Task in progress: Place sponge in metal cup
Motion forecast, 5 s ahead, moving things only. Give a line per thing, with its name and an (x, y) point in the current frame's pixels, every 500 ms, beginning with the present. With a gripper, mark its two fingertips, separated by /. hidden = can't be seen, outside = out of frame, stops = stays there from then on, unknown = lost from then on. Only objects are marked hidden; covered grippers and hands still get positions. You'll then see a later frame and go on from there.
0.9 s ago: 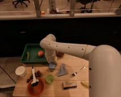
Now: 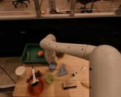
blue sponge: (53, 65) (52, 65) (52, 65) (52, 65) (51, 65) stops
robot's right gripper: (53, 65)/(50, 65) (52, 65)/(51, 65) (53, 65)/(50, 65) (54, 65)/(48, 65) (57, 65)/(44, 65) (57, 65)/(44, 65) (57, 65)/(44, 65) (57, 64)/(44, 64) stops

